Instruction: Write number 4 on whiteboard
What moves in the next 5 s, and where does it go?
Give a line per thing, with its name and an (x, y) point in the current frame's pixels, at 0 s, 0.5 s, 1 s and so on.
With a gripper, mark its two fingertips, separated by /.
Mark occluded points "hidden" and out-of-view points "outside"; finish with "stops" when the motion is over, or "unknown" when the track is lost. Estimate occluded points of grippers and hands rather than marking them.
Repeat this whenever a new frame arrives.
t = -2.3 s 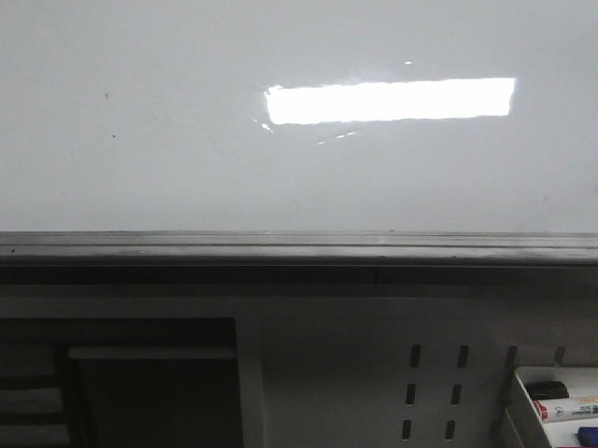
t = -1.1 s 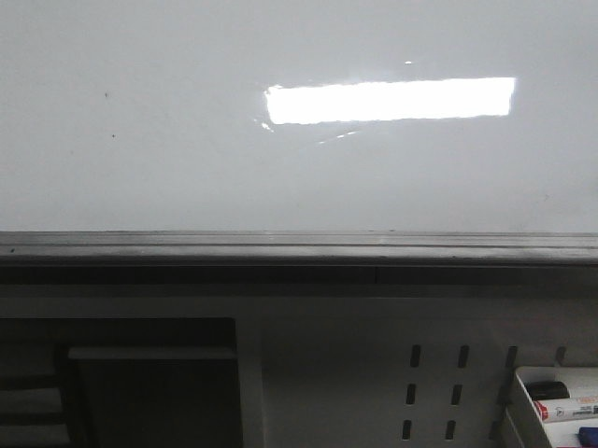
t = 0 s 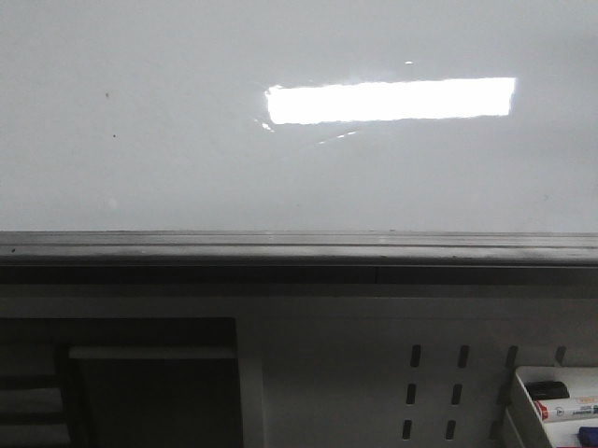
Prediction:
white marker wrapped in tape: hidden hidden hidden hidden hidden hidden hidden (11, 45) (149, 17) (176, 14) (177, 14)
robot's left gripper: outside outside outside outside outside outside outside outside (156, 15)/(156, 19) (193, 3)/(193, 7) (193, 3)/(193, 7)

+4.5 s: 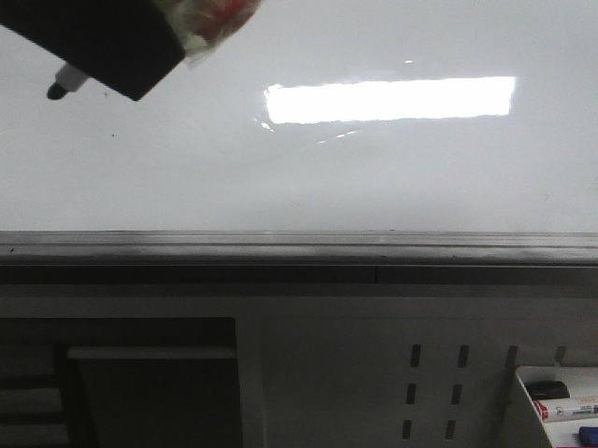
white marker wrapped in tape: (176, 14) (177, 14) (179, 15) (333, 53) (524, 101) (488, 63) (381, 18) (339, 28) (321, 83) (368, 103) (379, 93)
robot's left gripper: (193, 3)/(193, 7) (193, 3)/(193, 7) (195, 0)/(195, 4) outside outside outside outside outside outside stops
robot's right gripper: outside outside outside outside (579, 54)/(584, 50) outside/(567, 3) outside outside (334, 61)/(346, 63) (403, 106)/(414, 109) (399, 20)/(411, 24)

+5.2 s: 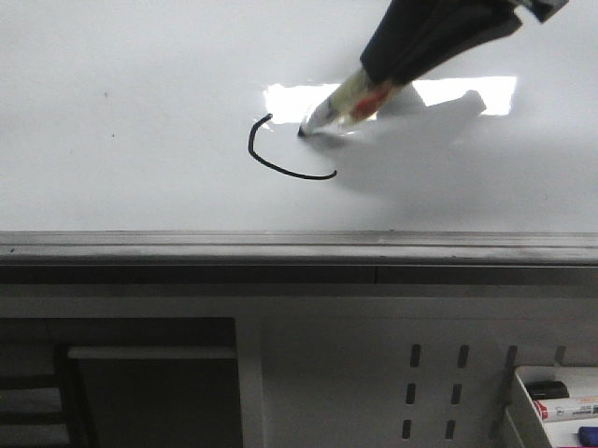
white marker wrapped in tape: (363, 90) (407, 42) (436, 25) (445, 25) (448, 24) (450, 22) (381, 20) (103, 11) hidden (2, 102) (2, 106)
robot's left gripper: outside outside (278, 24)/(311, 45) (436, 68)/(479, 92) (422, 21)/(464, 37) (438, 20)/(449, 23) (409, 28)/(418, 31) (42, 15)/(54, 17) outside outside outside
robot's right gripper: (383, 67)/(394, 70) outside/(421, 3) outside outside outside outside outside outside outside outside outside

